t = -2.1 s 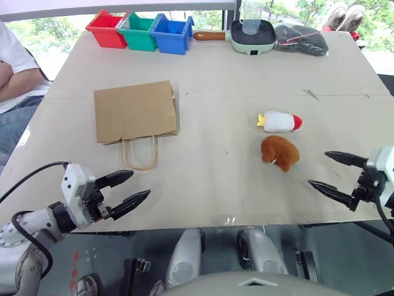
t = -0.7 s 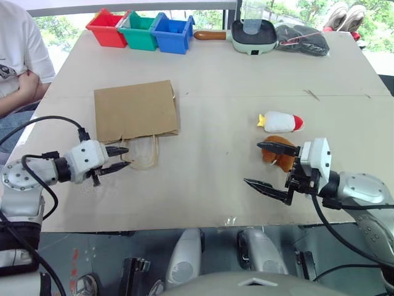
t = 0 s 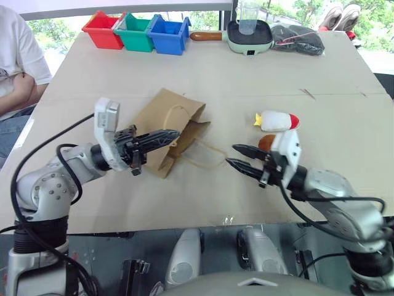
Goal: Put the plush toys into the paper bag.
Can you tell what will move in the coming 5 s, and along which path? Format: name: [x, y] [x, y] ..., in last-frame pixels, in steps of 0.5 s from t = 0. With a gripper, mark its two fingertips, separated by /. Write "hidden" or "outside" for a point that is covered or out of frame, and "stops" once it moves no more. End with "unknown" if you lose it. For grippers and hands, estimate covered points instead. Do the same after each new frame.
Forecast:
brown paper bag: [165, 133] [182, 141] [161, 132] [161, 139] [160, 136] [164, 136] [163, 138] [159, 142] [165, 153] [172, 147] [182, 142]
brown plush toy: [277, 152] [277, 152] [273, 151] [277, 153] [275, 154] [272, 137] [235, 122] [186, 141] hidden hidden hidden
white, red and yellow plush toy: [277, 121] [277, 121] [273, 121] [277, 123] [275, 122] [274, 121] [275, 121] [277, 121] [277, 121] [274, 121] [253, 112]
left gripper: [179, 132]/[180, 134] [196, 129]/[198, 131] [166, 78]/[168, 82] [169, 97]/[171, 101] [179, 107]/[181, 109] [183, 109]/[184, 111] [187, 113]/[188, 116] [190, 113]/[191, 115] [187, 113]/[188, 116] [189, 102]/[190, 105] [201, 97]/[201, 99]
right gripper: [231, 146]/[225, 159] [182, 139]/[179, 145] [169, 144]/[166, 152] [182, 143]/[175, 151] [244, 141]/[235, 155] [273, 133]/[268, 141] [235, 117]/[231, 124] [198, 127]/[193, 139] [239, 107]/[227, 131] [269, 111]/[261, 126] [257, 110]/[253, 118]

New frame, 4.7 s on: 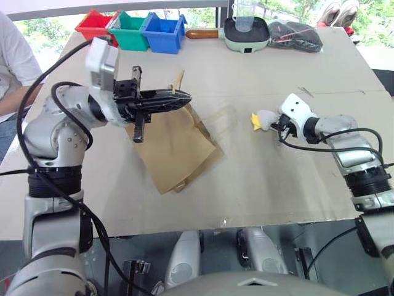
brown paper bag: [174, 143] [187, 141] [196, 134] [212, 117] [218, 110] [224, 103] [213, 103] [202, 107] [196, 108] [207, 86] [222, 104]
brown plush toy: hidden hidden hidden hidden hidden hidden [213, 98] [202, 100] [198, 101] [212, 82] [228, 102]
white, red and yellow plush toy: [273, 121] [240, 106] [238, 120] [239, 121] [228, 119] [218, 116] [215, 110] [201, 114] [195, 116] [205, 102] [217, 118]
left gripper: [191, 96]/[191, 99] [207, 97]/[208, 99] [221, 73]/[223, 75] [238, 46]/[240, 48] [208, 73]/[211, 75] [179, 101]/[181, 102] [179, 73]/[181, 75] [184, 71]/[186, 74] [179, 72]/[181, 75] [149, 54]/[152, 56] [172, 72]/[174, 73]
right gripper: [273, 117]/[270, 126] [246, 106]/[242, 113] [239, 118]/[236, 125] [235, 119]/[234, 128] [222, 110]/[225, 124] [209, 102]/[217, 120] [265, 79]/[254, 99] [244, 76]/[241, 81] [203, 62]/[204, 64] [216, 17]/[216, 19] [236, 70]/[236, 73]

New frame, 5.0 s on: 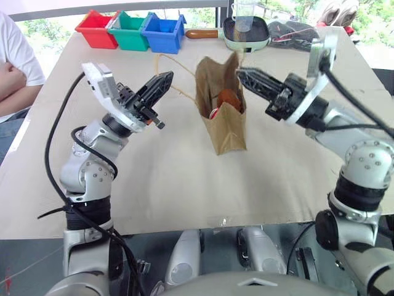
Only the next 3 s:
brown paper bag: [222, 104] [218, 104] [214, 104] [215, 103] [224, 108] [233, 121] [234, 128]
brown plush toy: [228, 102] hidden hidden [214, 102] hidden hidden hidden
white, red and yellow plush toy: [217, 118] [210, 117] [202, 116] [200, 113] hidden hidden hidden
left gripper: [172, 72]/[174, 73] [178, 94]/[188, 100] [185, 116]/[203, 126] [189, 118]/[212, 127] [198, 118]/[211, 123] [197, 126]/[199, 129] [173, 136]/[180, 146]
right gripper: [236, 70]/[236, 73] [226, 93]/[226, 96] [216, 116]/[215, 119] [215, 129]/[214, 131] [245, 133]/[237, 149] [292, 139]/[275, 167] [314, 146]/[296, 174]

